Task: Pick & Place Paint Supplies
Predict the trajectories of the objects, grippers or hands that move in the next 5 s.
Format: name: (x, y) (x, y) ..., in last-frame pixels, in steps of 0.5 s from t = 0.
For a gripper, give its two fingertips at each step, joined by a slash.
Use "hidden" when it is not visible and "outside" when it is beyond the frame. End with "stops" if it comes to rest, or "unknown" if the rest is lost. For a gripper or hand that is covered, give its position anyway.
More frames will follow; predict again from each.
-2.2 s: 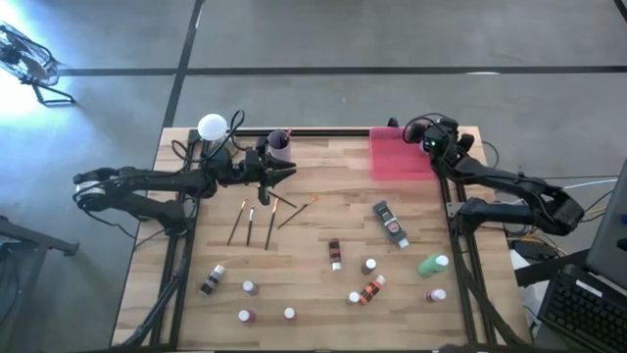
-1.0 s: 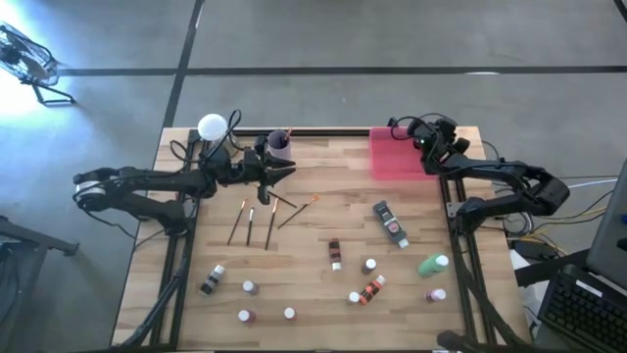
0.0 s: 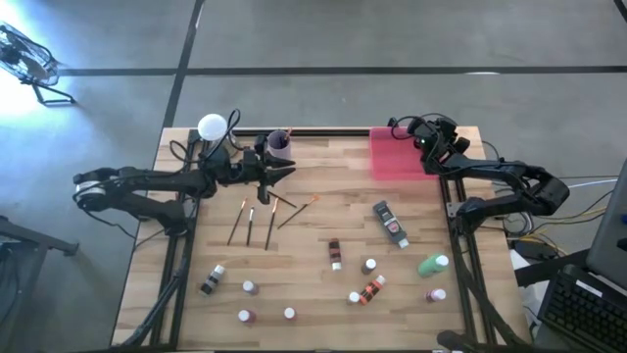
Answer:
robot's right gripper: (439, 119)/(447, 123) (438, 118)/(447, 122) (440, 116)/(449, 120) (451, 87)/(459, 90) (410, 77)/(415, 75) (380, 133)/(381, 130) (379, 180)/(380, 175) (413, 212)/(415, 208) (436, 236)/(441, 231) (440, 253)/(449, 245) (440, 259)/(449, 252)

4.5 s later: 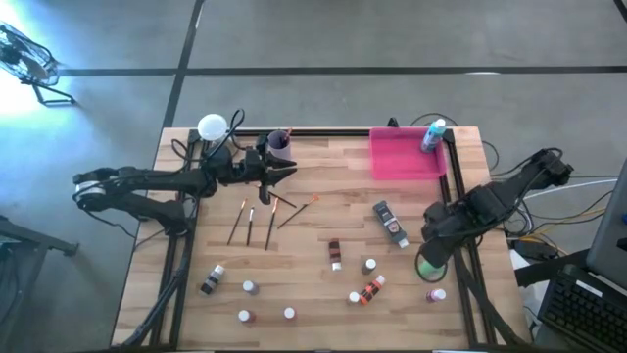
green paint bottle: (433, 265) hidden hidden hidden hidden hidden hidden hidden hidden (411, 154) hidden
robot's right gripper: (440, 253)/(449, 245) (440, 259)/(449, 252) (438, 264)/(447, 257) (440, 264)/(449, 256) (442, 267)/(450, 260) (443, 266)/(448, 261) (440, 259)/(444, 254) (435, 239)/(439, 233) (426, 214)/(430, 208) (421, 168)/(427, 163) (435, 150)/(442, 147)

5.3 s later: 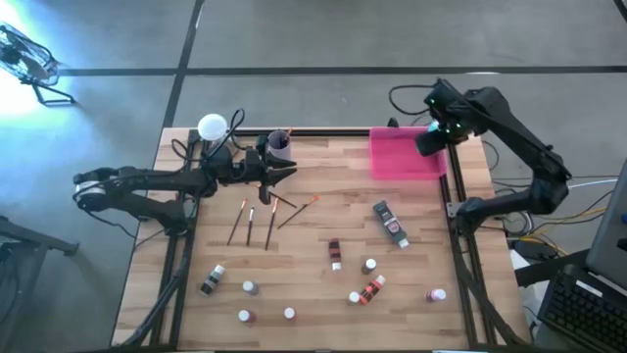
green paint bottle: hidden hidden (425, 145) (416, 140) (410, 132) (411, 133) (414, 133) stops
robot's right gripper: (437, 146)/(444, 143) (432, 146)/(438, 145) (415, 141)/(422, 143) (417, 138)/(424, 139) (414, 127)/(421, 129) (414, 125)/(421, 128) (416, 126)/(423, 128) (417, 125)/(424, 128) (416, 126)/(424, 128) (415, 125)/(426, 129) (416, 119)/(431, 123)

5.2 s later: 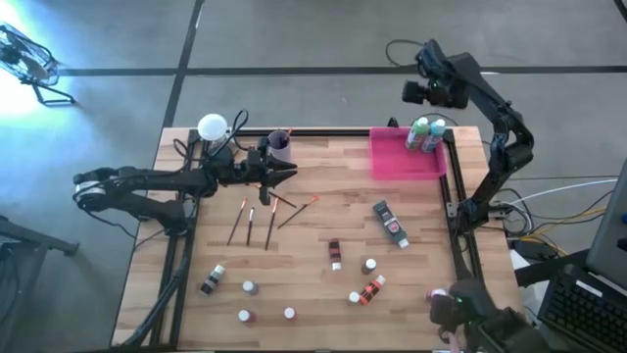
robot's left gripper: (297, 166)/(298, 171) (297, 166)/(298, 171) (297, 166)/(298, 171) (289, 165)/(291, 169) (272, 164)/(276, 167) (278, 178)/(282, 180) (280, 193)/(284, 196) (277, 197)/(282, 200) stops
robot's right gripper: (421, 105)/(435, 107) (398, 91)/(408, 87) (367, 129)/(372, 124) (357, 153)/(359, 150) (362, 159)/(364, 157) (363, 158)/(365, 153) (363, 157)/(367, 151) (365, 160)/(370, 153) (368, 166)/(370, 161) stops

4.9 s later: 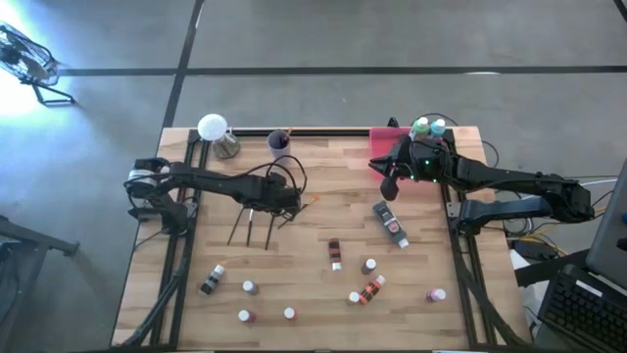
black-handled paintbrush: (271, 224) (271, 224) (271, 224) (270, 223) (269, 223) (267, 223) (267, 224) hidden hidden hidden (278, 121)
robot's left gripper: (274, 199)/(278, 201) (273, 198)/(278, 200) (274, 201)/(278, 203) (275, 197)/(279, 199) (275, 198)/(278, 199) (276, 200)/(276, 200) (288, 197)/(289, 197) (326, 167)/(326, 167) (313, 115)/(313, 115) (290, 98)/(290, 98) (279, 101)/(279, 101)

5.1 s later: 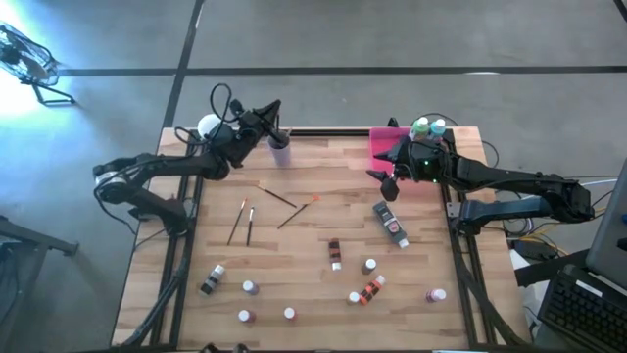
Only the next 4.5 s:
black-handled paintbrush: (278, 121) (282, 126) (284, 135) hidden hidden hidden (283, 143) stops
robot's left gripper: (279, 101)/(279, 101) (287, 107)/(287, 107) (288, 118)/(288, 118) (287, 124)/(287, 124) (286, 126)/(289, 128) (279, 111)/(285, 116) (275, 133)/(279, 139) (259, 164)/(264, 169) (249, 186)/(254, 190) (247, 199)/(252, 204)

